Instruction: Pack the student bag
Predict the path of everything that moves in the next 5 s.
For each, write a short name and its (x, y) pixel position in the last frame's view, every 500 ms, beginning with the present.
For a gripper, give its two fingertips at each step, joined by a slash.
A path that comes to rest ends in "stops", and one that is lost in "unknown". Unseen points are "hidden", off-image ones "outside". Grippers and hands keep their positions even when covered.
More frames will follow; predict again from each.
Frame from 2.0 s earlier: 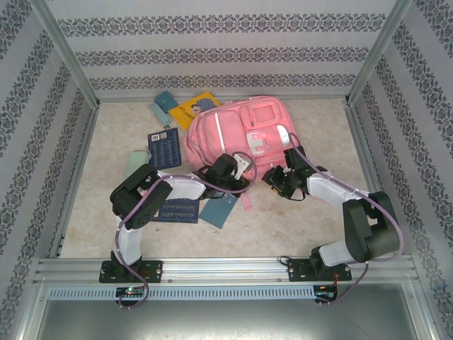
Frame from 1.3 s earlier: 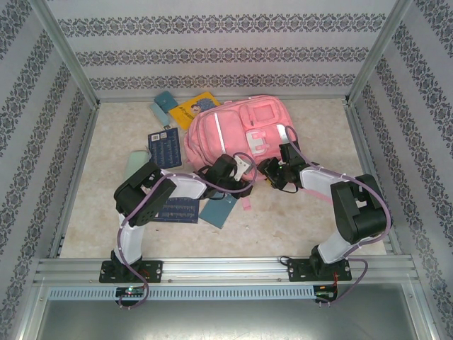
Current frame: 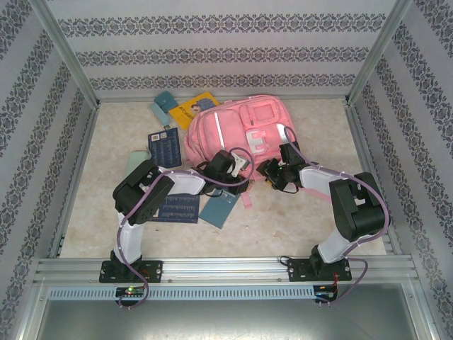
pink backpack: (241, 137) (242, 137) (244, 136) (250, 134) (257, 133) (261, 136) (266, 138) (269, 138) (272, 137) (269, 141) (270, 144)
robot's left gripper: (243, 183)/(247, 185) (249, 183)/(251, 184) (248, 182)/(248, 182) (221, 167)/(222, 167) (224, 169)/(225, 170) (257, 180)/(257, 181) (264, 185)/(264, 185) (248, 182)/(248, 182) (226, 165)/(226, 165) (255, 183)/(255, 183) (263, 190)/(263, 190)
robot's right gripper: (259, 172)/(266, 180) (258, 172)/(265, 180) (263, 173)/(263, 173) (276, 169)/(276, 169) (285, 156)/(286, 157) (294, 143)/(303, 153) (273, 170)/(278, 175) (287, 170)/(287, 171) (293, 157)/(294, 157) (299, 155)/(306, 162) (275, 182)/(283, 190)

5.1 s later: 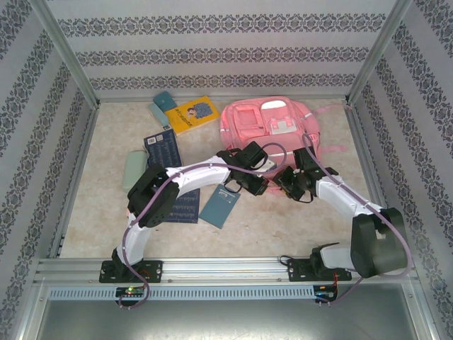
pink backpack: (270, 144) (271, 142) (277, 140) (280, 143) (279, 146) (278, 146) (276, 143) stops
navy blue book: (163, 152) (163, 152) (163, 152) (163, 152) (163, 152) (163, 152) (163, 152) (163, 152) (163, 152) (166, 152) (176, 161)
robot's left gripper: (263, 191)/(263, 191) (251, 181)/(251, 181) (229, 151)/(229, 152) (232, 141)/(233, 141) (220, 133)/(229, 135) (192, 113)/(217, 114) (152, 131)/(180, 127) (151, 142)/(178, 139) (157, 155)/(167, 152) (166, 153)/(166, 152) (185, 164)/(185, 164)
robot's right gripper: (275, 182)/(281, 189) (287, 180)/(288, 181) (292, 176)/(292, 177) (263, 176)/(264, 176) (235, 169)/(243, 173) (246, 170)/(260, 170) (243, 180)/(255, 178) (232, 162)/(247, 161) (225, 151)/(236, 151) (216, 147)/(229, 148) (213, 143)/(226, 145)

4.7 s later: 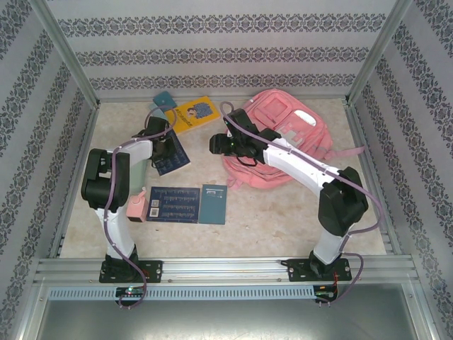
navy blue book: (168, 152) (181, 168) (184, 171) (183, 171) (179, 169) (183, 162) (183, 161) (181, 157) (181, 153) (181, 148) (193, 141)
navy blue book: (173, 205) (172, 212) stops
robot's left gripper: (171, 154)/(171, 153) (184, 172)/(189, 169) (163, 185)/(174, 178) (164, 186)/(173, 178) (165, 185)/(172, 178) (178, 164)/(182, 160) (177, 167)/(184, 162) (176, 173)/(177, 172) (176, 166)/(178, 165) (178, 160)/(180, 159) (187, 153)/(188, 152)
robot's right gripper: (214, 146)/(228, 147) (207, 146)/(220, 147) (199, 160)/(210, 160) (195, 173)/(204, 172) (188, 178)/(197, 177) (188, 176)/(196, 176) (187, 177)/(195, 177) (192, 175)/(201, 175) (231, 138)/(243, 135) (246, 156)/(256, 151) (250, 143)/(251, 143)

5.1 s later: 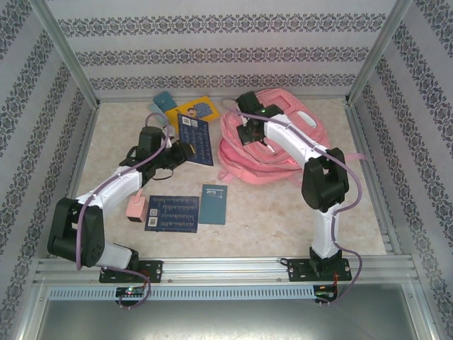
pink backpack: (273, 137) (270, 137) (272, 136) (274, 136) (276, 136) (277, 140) (275, 144) (274, 146) (274, 147) (279, 147) (286, 147)
navy blue book: (195, 140) (231, 130) (254, 138) hidden hidden hidden hidden hidden hidden hidden hidden
yellow picture book: (193, 115) (193, 115) (193, 115) (193, 115) (193, 115) (193, 115) (193, 115) (193, 115) (195, 125) (201, 140) (207, 152)
robot's left gripper: (192, 152)/(194, 151) (227, 143)/(229, 142) (262, 141)/(264, 140) (286, 145)/(288, 144) (266, 155)/(283, 148) (231, 151)/(250, 143) (192, 131)/(211, 124) (184, 119)/(200, 112) (186, 128)/(201, 119) (204, 156)/(216, 142) (197, 154)/(213, 142)
robot's right gripper: (251, 136)/(251, 136) (262, 113)/(263, 113) (265, 107)/(265, 107) (268, 107)/(269, 107) (268, 108)/(268, 108) (264, 120)/(265, 120) (260, 130)/(261, 130) (253, 140)/(253, 140) (253, 143)/(253, 143) (258, 144)/(260, 144) (241, 142)/(249, 142)

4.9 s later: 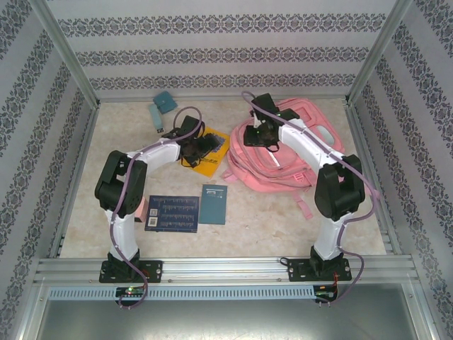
yellow picture book: (207, 152) (206, 156) (206, 160) (206, 163) (206, 163) (204, 162) (201, 160) (201, 158) (202, 155) (204, 150) (209, 143)
robot's left gripper: (201, 159)/(215, 146) (188, 155)/(203, 147) (190, 172)/(205, 162) (182, 167)/(198, 157) (185, 170)/(200, 164) (186, 170)/(200, 164) (186, 170)/(198, 164) (195, 164)/(198, 161) (195, 161)/(197, 160) (196, 156)/(198, 154) (197, 153)/(199, 151)
robot's right gripper: (248, 142)/(257, 142) (217, 155)/(225, 156) (215, 160)/(223, 161) (216, 163)/(225, 164) (216, 164)/(226, 166) (216, 166)/(227, 167) (209, 162)/(218, 164) (208, 161)/(217, 163) (223, 143)/(235, 142) (256, 153)/(268, 151) (261, 152)/(261, 152)

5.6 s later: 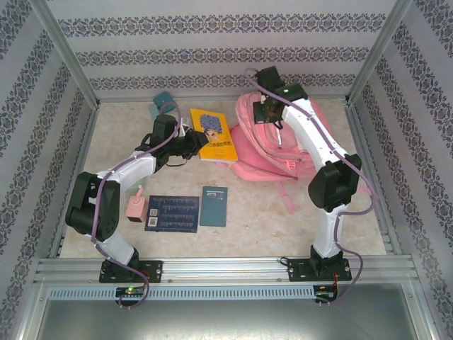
pink backpack: (280, 139) (270, 138) (267, 137) (267, 136) (269, 137) (272, 138) (273, 139) (264, 146) (253, 156) (248, 162) (251, 162)
yellow picture book: (214, 135) (241, 132) hidden (276, 146) (276, 145) (276, 144) hidden hidden hidden hidden hidden
robot's left gripper: (209, 143)/(210, 141) (238, 139)/(239, 138) (267, 149)/(269, 147) (262, 152)/(272, 148) (256, 156)/(266, 154) (273, 158)/(280, 153) (250, 161)/(263, 155) (199, 163)/(214, 156) (190, 174)/(206, 166) (228, 162)/(243, 154) (219, 166)/(236, 161)
robot's right gripper: (265, 117)/(265, 117) (258, 110)/(259, 110) (257, 104)/(258, 104) (260, 103)/(261, 103) (260, 104)/(260, 104) (260, 107)/(260, 107) (260, 111)/(260, 111) (239, 120)/(245, 121) (245, 123)/(248, 123) (250, 134)/(254, 135) (247, 142)/(252, 143)

